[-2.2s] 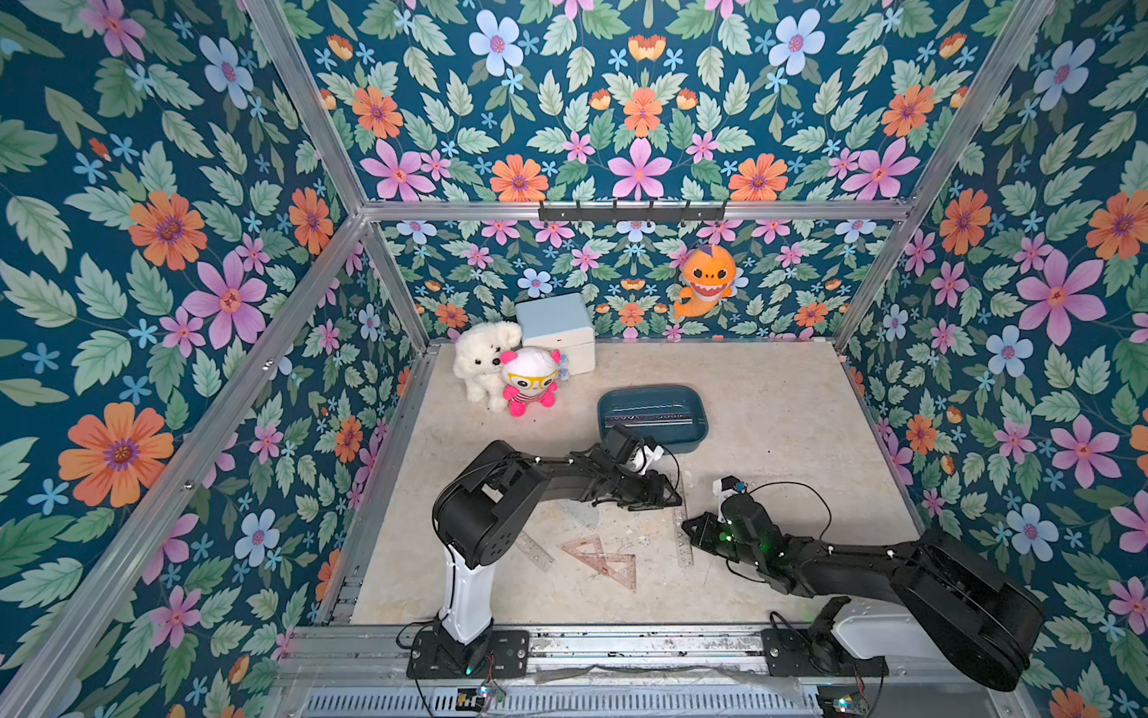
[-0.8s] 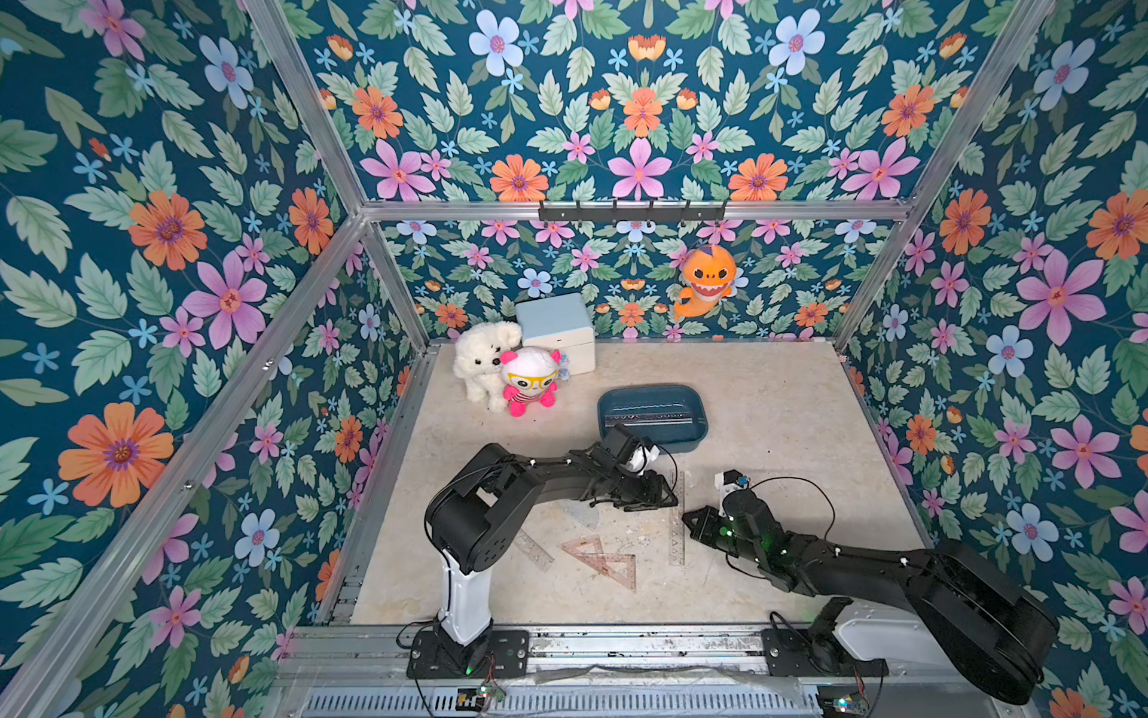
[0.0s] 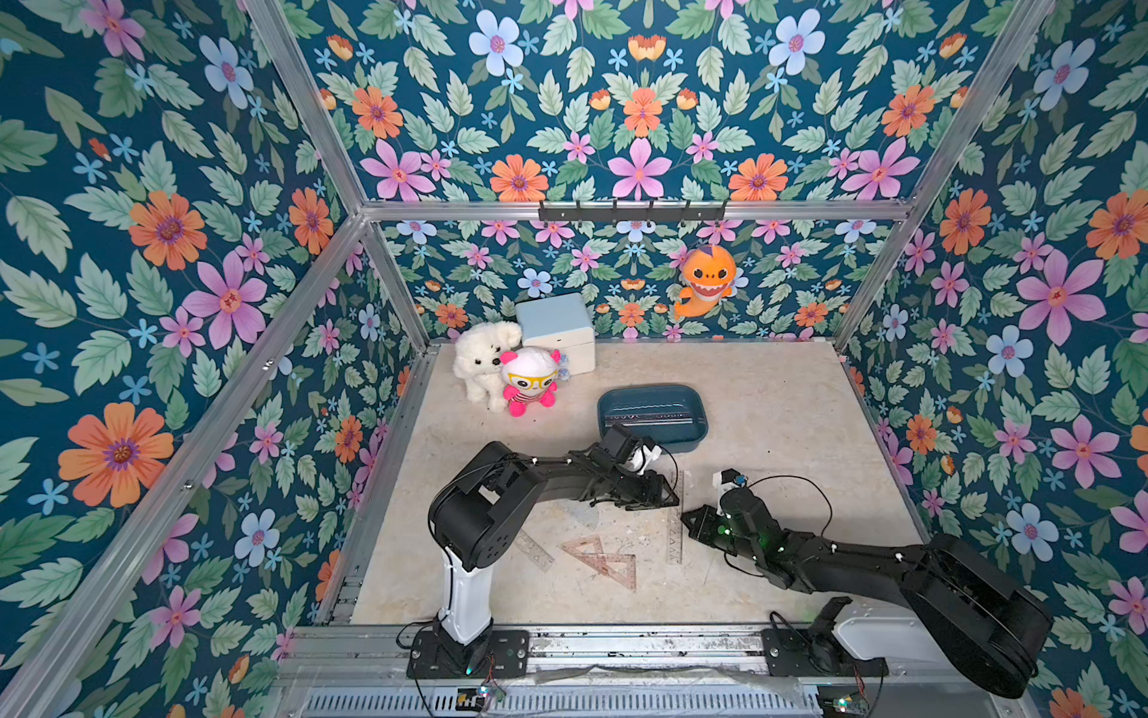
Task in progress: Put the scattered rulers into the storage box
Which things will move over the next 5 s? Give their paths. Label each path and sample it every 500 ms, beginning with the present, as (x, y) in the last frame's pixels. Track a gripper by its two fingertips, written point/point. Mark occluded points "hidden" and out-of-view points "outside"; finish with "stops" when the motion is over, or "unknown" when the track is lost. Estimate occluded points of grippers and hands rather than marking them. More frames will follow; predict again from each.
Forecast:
long clear straight ruler: (676, 515) (674, 515) (674, 515) (676, 514) (678, 510) (673, 493) (667, 477) (668, 481) (669, 468) (665, 420) (639, 399)
left gripper: (678, 501)/(674, 506) (681, 499)/(677, 504) (682, 499)/(679, 504) (687, 500)/(683, 506) (686, 508)/(682, 513) (679, 491)/(675, 496) (673, 473)/(670, 478) (677, 476)/(673, 481) (670, 467)/(666, 474) (632, 429)/(627, 444) (606, 421)/(604, 440)
right gripper: (680, 515)/(683, 522) (677, 517)/(681, 524) (676, 516)/(680, 522) (675, 519)/(679, 524) (674, 519)/(678, 524) (691, 488)/(694, 494) (705, 453)/(708, 459) (698, 436)/(700, 441) (700, 425)/(701, 430) (700, 384)/(702, 390) (670, 370)/(672, 379)

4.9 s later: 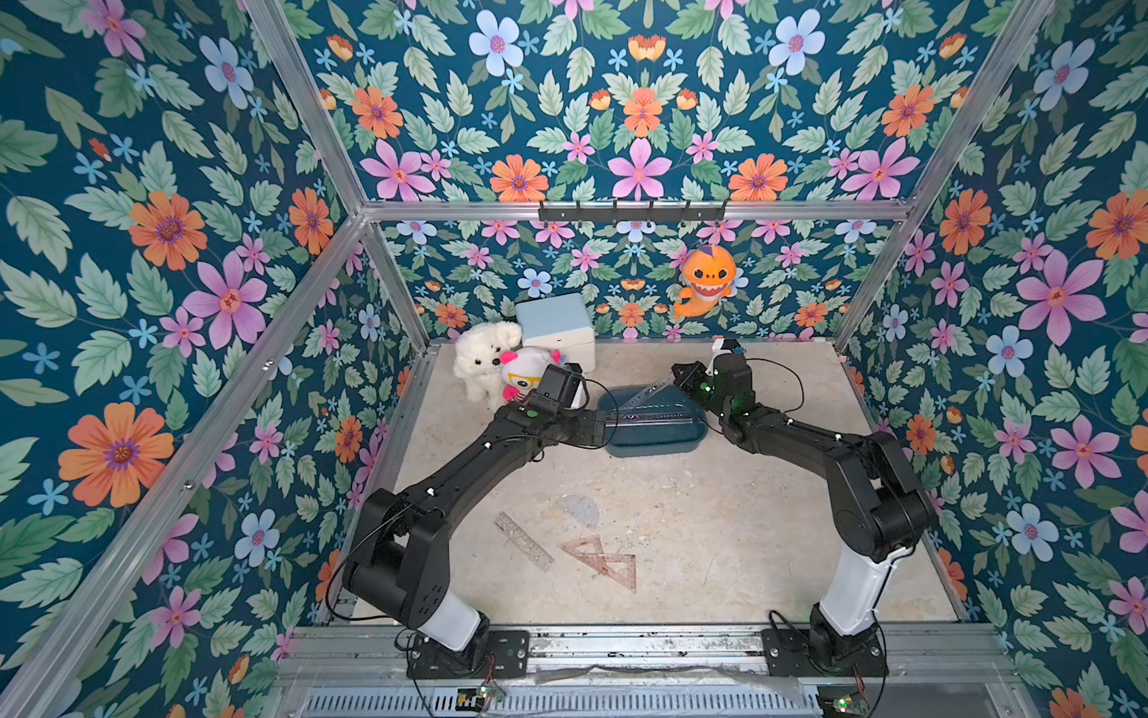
clear bluish protractor: (579, 510) (579, 510) (579, 510) (579, 510) (579, 510) hidden hidden (581, 512) (599, 516) (617, 520) (622, 524)
left gripper: (606, 420)/(605, 440) (603, 424)/(601, 443) (603, 422)/(601, 442) (603, 422)/(601, 442) (586, 458)/(585, 477) (557, 476)/(559, 491) (546, 477)/(550, 492) (555, 476)/(556, 490) (578, 478)/(577, 490) (607, 501)/(603, 508) (622, 502)/(618, 508)
right gripper: (673, 368)/(674, 377) (662, 379)/(664, 386) (665, 373)/(671, 386) (671, 377)/(680, 396) (624, 458)/(638, 481) (578, 495)/(592, 517) (565, 504)/(580, 528) (572, 510)/(588, 537) (598, 505)/(612, 535) (623, 507)/(632, 526) (629, 509)/(638, 526)

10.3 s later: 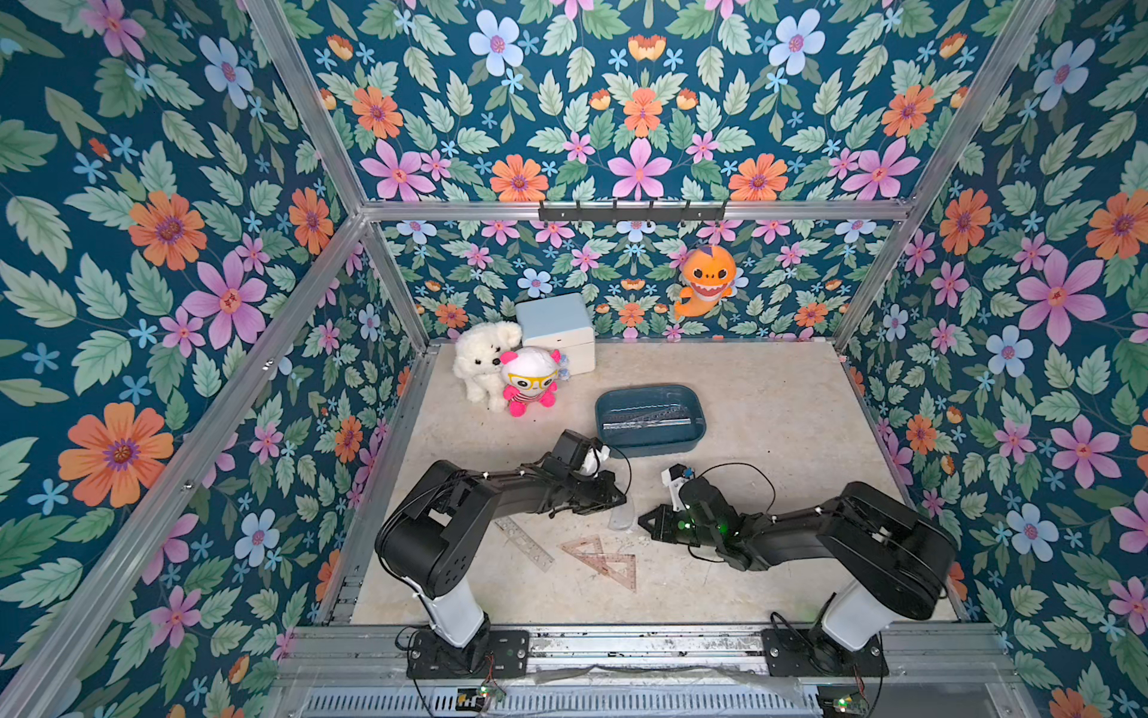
clear bluish protractor: (624, 515) (630, 487) (633, 472) (634, 454) (636, 409) (627, 421) (630, 428) stops
long pink triangle ruler: (610, 564) (610, 564) (610, 564) (610, 564) (610, 564) (610, 564) (610, 564) (610, 564) (610, 564) (610, 564) (637, 555)
left gripper: (626, 499)/(622, 504) (638, 472)/(635, 477) (642, 458)/(639, 463) (636, 443)/(632, 451) (598, 414)/(596, 434) (586, 413)/(584, 433) (587, 414)/(585, 434) (592, 426)/(590, 446) (589, 447)/(587, 467) stops
right gripper: (637, 519)/(640, 526) (637, 487)/(640, 493) (640, 470)/(644, 476) (641, 449)/(644, 455) (641, 407)/(645, 414) (632, 418)/(637, 425) (637, 409)/(646, 421) (624, 463)/(640, 481) (599, 549)/(617, 584) (599, 558)/(622, 594) (623, 548)/(644, 587)

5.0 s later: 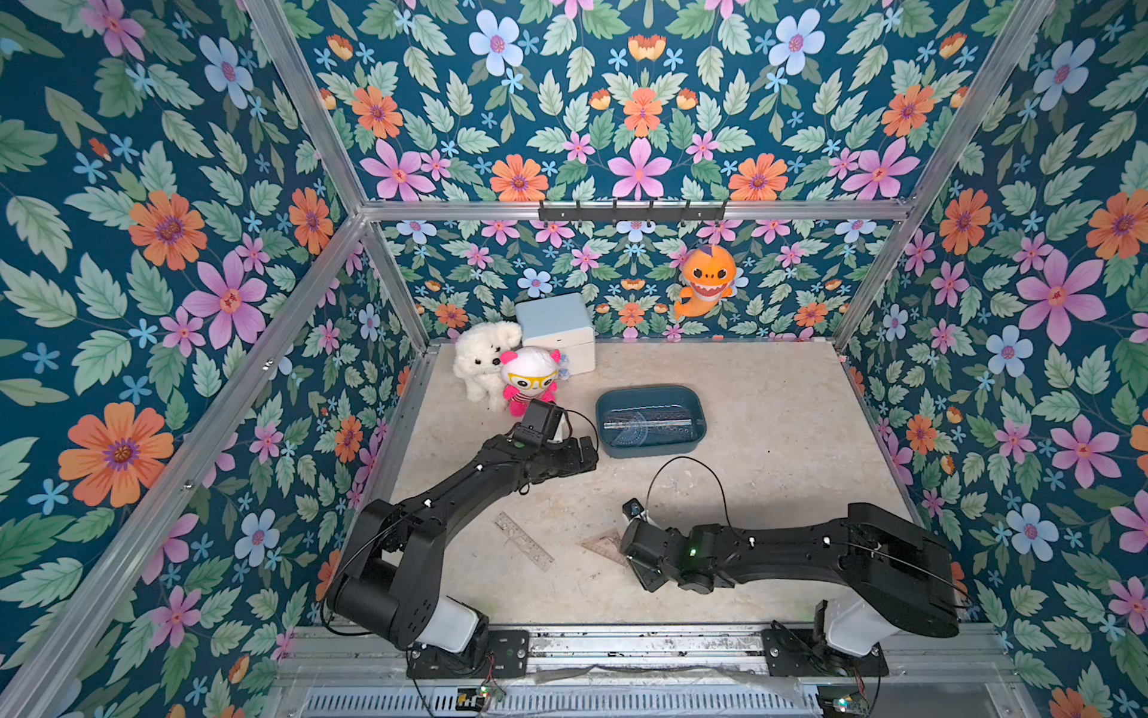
long pink triangle ruler: (639, 555) (655, 550) (660, 546) (666, 536) (674, 522) stops
left gripper: (596, 447)/(596, 465) (608, 451)/(607, 469) (616, 453)/(614, 471) (617, 455)/(615, 473) (621, 467)/(619, 481) (633, 475)/(631, 484) (643, 479)/(641, 486) (650, 480)/(647, 487) (655, 481)/(652, 488) stops
right gripper: (624, 547)/(646, 587) (638, 541)/(655, 579) (641, 549)/(658, 584) (642, 544)/(662, 575) (653, 521)/(669, 555) (672, 518)/(681, 546) stops

